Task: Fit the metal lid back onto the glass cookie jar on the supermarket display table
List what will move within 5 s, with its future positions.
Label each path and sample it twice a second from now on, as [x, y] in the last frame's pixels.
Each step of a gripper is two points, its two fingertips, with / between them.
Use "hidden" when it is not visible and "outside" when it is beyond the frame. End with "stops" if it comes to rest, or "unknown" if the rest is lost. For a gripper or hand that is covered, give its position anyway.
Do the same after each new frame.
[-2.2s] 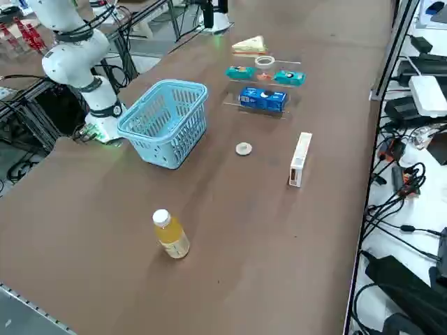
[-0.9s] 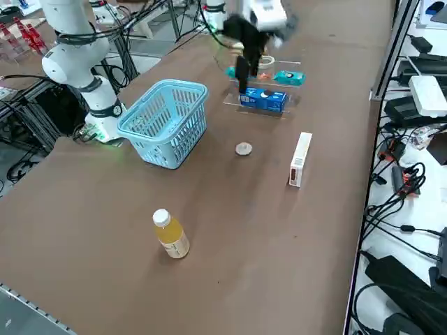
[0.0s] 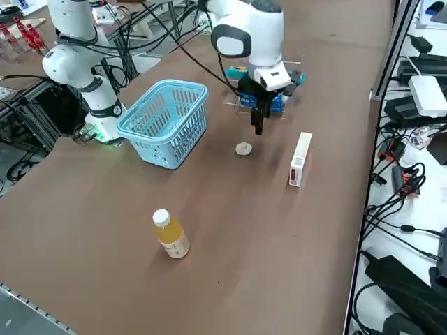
small round white lid: [244, 149] [244, 149] [244, 149] [244, 149] [244, 149] [244, 149] [243, 149] [242, 149] [249, 136] [256, 123] [258, 102]
gripper: [258, 134]/[267, 117] [252, 144]/[260, 128] [247, 150]/[254, 135] [243, 152]/[251, 137] [240, 155]/[249, 139] [241, 154]/[248, 142] [240, 152]/[244, 145] [240, 150]/[242, 146] [242, 149]/[245, 144] [252, 132]/[254, 128] [258, 87]/[261, 84]

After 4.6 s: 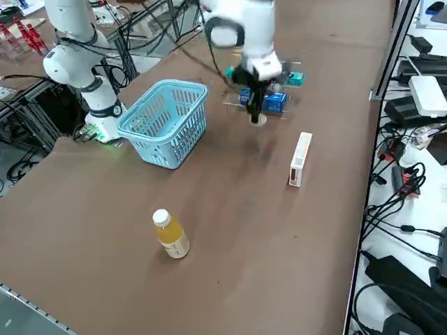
small round white lid: [258, 120] [258, 96] [258, 71] [258, 47] [261, 50] [263, 53] [264, 55] [265, 56] stops
gripper: [255, 122]/[257, 117] [256, 76]/[259, 72] [252, 41]/[255, 38] [255, 46]/[259, 43] [260, 51]/[263, 49] [262, 52]/[265, 49] [262, 54]/[265, 51] [263, 54]/[266, 52] [265, 56]/[268, 54] stops

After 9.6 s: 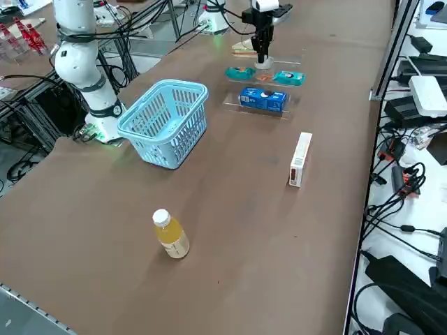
gripper: [262, 62]/[265, 59] [262, 62]/[265, 59] [261, 62]/[265, 58] [261, 59]/[267, 53] [258, 50]/[267, 43] [245, 39]/[256, 32] [212, 31]/[225, 21] [183, 12]/outside [183, 9]/outside [201, 11]/outside [198, 11]/outside

